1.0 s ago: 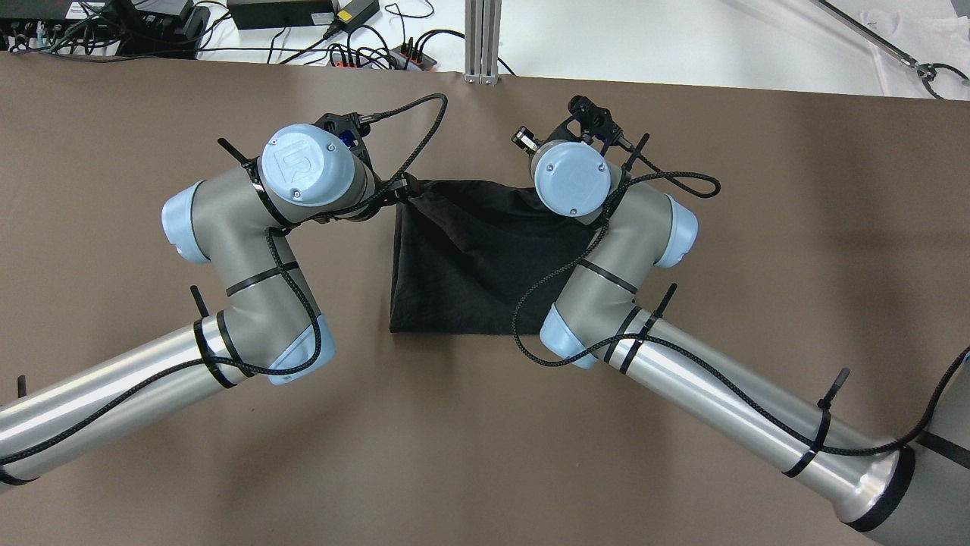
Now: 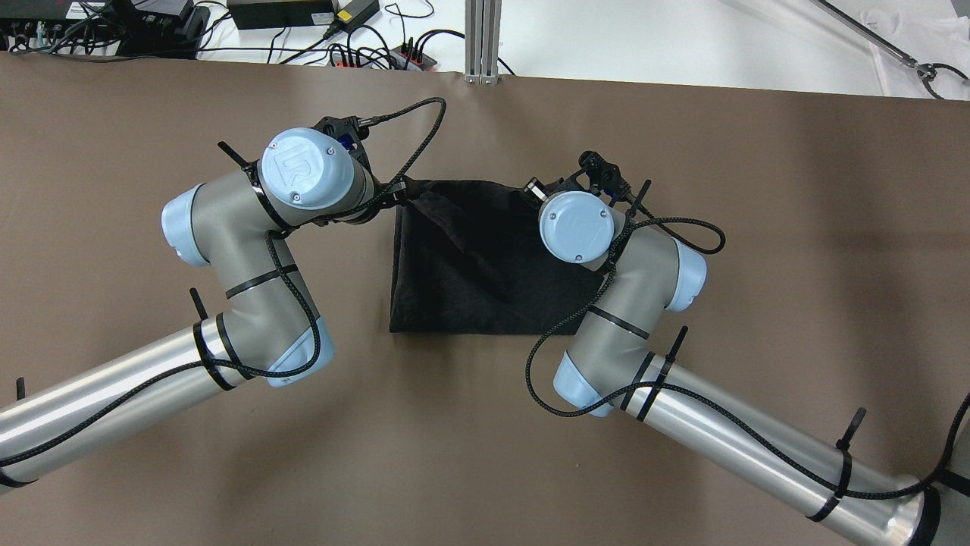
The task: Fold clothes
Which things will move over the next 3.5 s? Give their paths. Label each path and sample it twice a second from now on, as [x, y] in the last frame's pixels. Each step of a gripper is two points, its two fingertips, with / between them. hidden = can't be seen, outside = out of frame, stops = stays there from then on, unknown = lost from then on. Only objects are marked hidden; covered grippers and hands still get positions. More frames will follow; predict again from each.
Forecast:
robot's left gripper: [349, 215]/[401, 200] [349, 215]/[402, 200] [347, 215]/[399, 200] [340, 214]/[393, 200] [266, 190]/[322, 186] [66, 130]/[130, 150] outside outside
robot's right gripper: [545, 200]/[567, 221] [556, 198]/[556, 199] [568, 185]/[571, 188] [553, 169]/[587, 184] [672, 192]/[722, 190] [848, 183]/[907, 166] outside outside

